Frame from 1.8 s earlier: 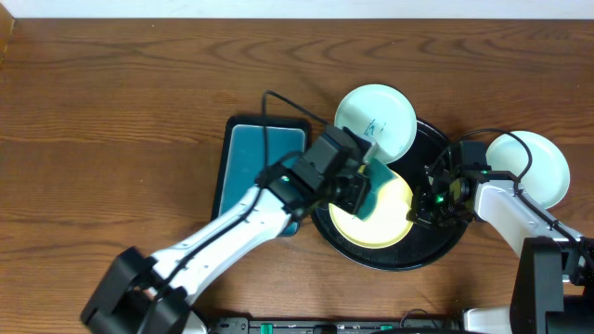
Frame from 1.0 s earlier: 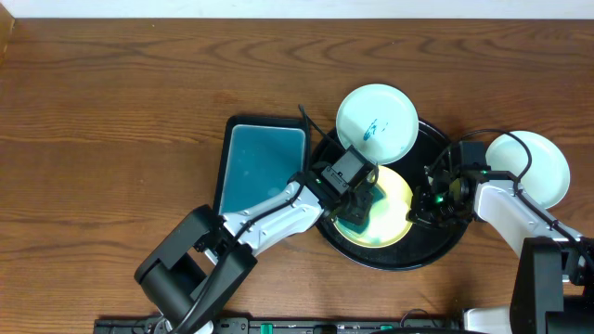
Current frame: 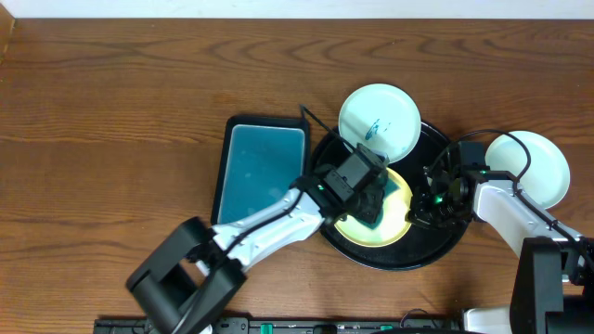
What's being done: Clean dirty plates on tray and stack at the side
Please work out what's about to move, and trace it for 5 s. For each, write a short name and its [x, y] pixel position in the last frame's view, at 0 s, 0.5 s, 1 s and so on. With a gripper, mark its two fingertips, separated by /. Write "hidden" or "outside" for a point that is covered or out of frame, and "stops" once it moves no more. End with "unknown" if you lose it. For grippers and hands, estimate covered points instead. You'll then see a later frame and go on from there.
green and yellow sponge: [374, 199] [357, 195] [333, 181] [274, 163] [261, 173] stops
yellow plate: [371, 206] [370, 205] [369, 205] [371, 205] [378, 197] [405, 177] [415, 165] [411, 160] [407, 156] [405, 153] [411, 157]
robot's left gripper: [390, 195]/[392, 196] [364, 186]/[367, 187] [354, 174]/[356, 175] [273, 146]/[275, 145] [266, 157]/[268, 157] stops
robot's right gripper: [408, 219]/[408, 219] [407, 220]/[407, 220] [402, 218]/[408, 220] [407, 218]/[407, 218] [413, 211]/[413, 211] [453, 187]/[453, 187] [468, 179]/[468, 179] [468, 165]/[468, 165] [442, 145]/[442, 145] [441, 141]/[441, 141] [437, 140]/[437, 140]

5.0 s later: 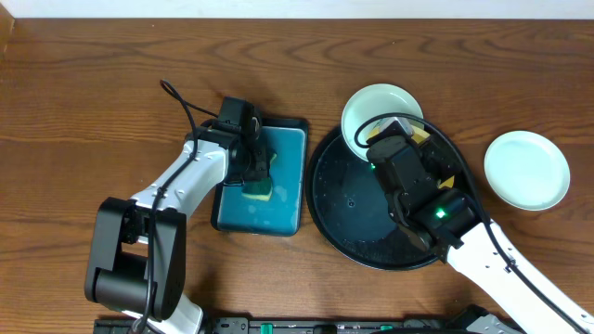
yellow plate: [411, 157] [422, 146] [491, 147] [529, 163] [528, 168] stops
mint green plate: [382, 124] [382, 124] [382, 124] [382, 124] [382, 124] [382, 124] [382, 137] [381, 159] [381, 177] [380, 182] [376, 181]
robot's right gripper: [437, 140]/[437, 140] [456, 136]/[456, 136] [531, 161]/[531, 161] [553, 198]/[554, 198] [514, 143]/[529, 163] [424, 127]/[451, 132] [408, 137]/[425, 141] [418, 154]/[418, 154] [421, 187]/[421, 187] [420, 190]/[420, 190] [414, 189]/[414, 189]

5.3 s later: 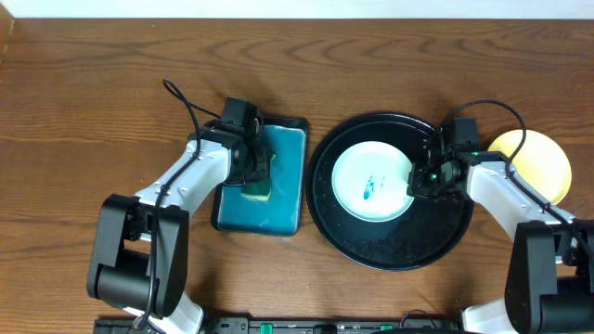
green and yellow sponge: [258, 175] [260, 164] [263, 153] [262, 137] [262, 123] [261, 120] [259, 119] [257, 118] [253, 132] [257, 155] [291, 158]
mint green plate: [373, 182] [373, 180] [372, 179] [372, 180] [371, 180] [371, 180] [371, 180] [371, 180] [371, 180] [371, 180] [361, 183]
robot's left gripper: [266, 161]/[268, 161] [264, 143]/[267, 143] [266, 138]/[268, 138] [261, 129]/[263, 130] [260, 108]/[262, 109] [260, 106]/[261, 107] [259, 106]/[260, 107] [256, 105]/[257, 106] [256, 105]/[258, 106] [263, 143]/[265, 144] [287, 144]/[290, 145]

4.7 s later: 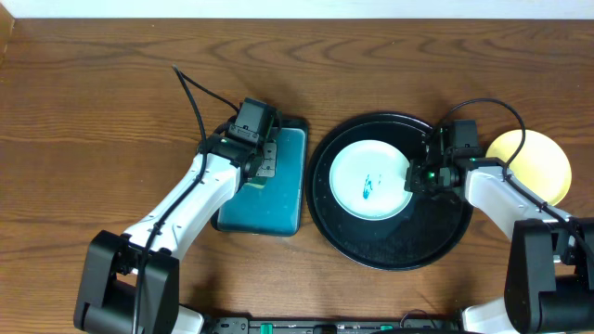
green and yellow sponge: [261, 165] [312, 154] [322, 164] [332, 174] [345, 167] [342, 164] [329, 173] [269, 160] [261, 182] stops
mint green plate: [371, 180] [355, 186] [351, 187] [347, 189] [345, 190] [345, 190] [344, 190] [343, 190] [347, 183] [382, 154] [398, 144]
robot's left gripper: [265, 146]/[267, 146] [320, 143]/[322, 144] [373, 169]/[375, 170] [356, 179]/[358, 180] [358, 145]/[360, 146] [370, 173]/[373, 174] [342, 160]/[344, 161] [277, 143]/[279, 143] [269, 166]/[271, 166] [263, 168]/[277, 168] [238, 149]/[261, 148]
robot's right gripper: [409, 180]/[409, 180] [393, 186]/[393, 186] [386, 189]/[386, 189] [383, 191]/[383, 191] [382, 192]/[382, 192] [382, 192]/[382, 192] [382, 192]/[382, 192] [382, 192]/[382, 192] [388, 177]/[388, 177] [431, 146]/[431, 146] [442, 132]/[442, 132]

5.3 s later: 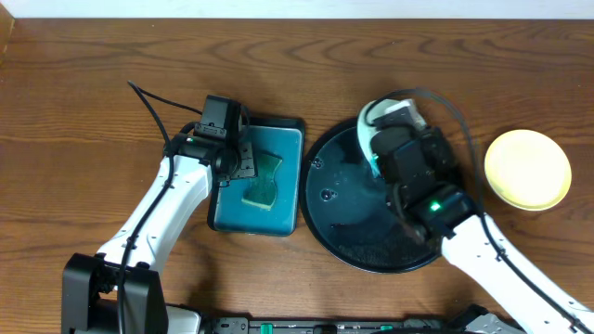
yellow plate: [527, 169] [527, 169] [527, 169] [527, 169] [527, 169] [527, 169] [527, 169] [527, 169] [527, 169] [527, 169] [520, 157]
mint green plate: [394, 141] [395, 139] [396, 137] [397, 135] [398, 134] [402, 132] [419, 134] [467, 141] [513, 153] [528, 165] [520, 157]
robot's right gripper: [427, 127]/[427, 127] [417, 121]/[417, 121] [418, 118]/[418, 118] [420, 116]/[420, 116] [420, 114]/[420, 114] [423, 113]/[423, 113] [456, 128]/[456, 128] [509, 158]/[509, 158] [550, 191]/[550, 191] [552, 190]/[558, 202] [517, 163]/[531, 184]

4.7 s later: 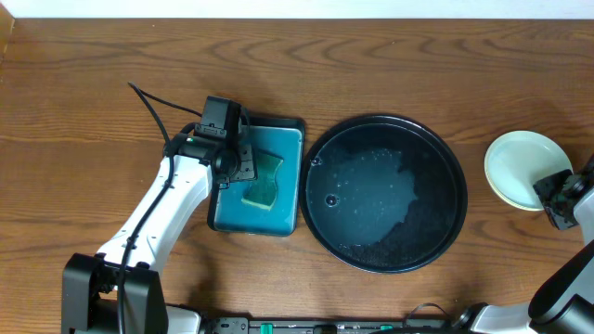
yellow plate: [527, 169] [515, 149] hidden hidden hidden hidden hidden hidden hidden hidden hidden
mint green plate: [528, 169] [515, 148] stops
robot's left gripper: [236, 156]/[260, 154] [220, 157]/[250, 153] [195, 156]/[231, 147] [182, 177]/[221, 170] [174, 192]/[215, 187] stops
robot's right gripper: [544, 190]/[553, 209] [481, 154]/[501, 174] [434, 149]/[475, 161] [447, 151]/[494, 160] [450, 186]/[502, 190] [449, 194]/[501, 199] [454, 179]/[508, 182] [459, 174]/[518, 171] [437, 192]/[488, 188] stops

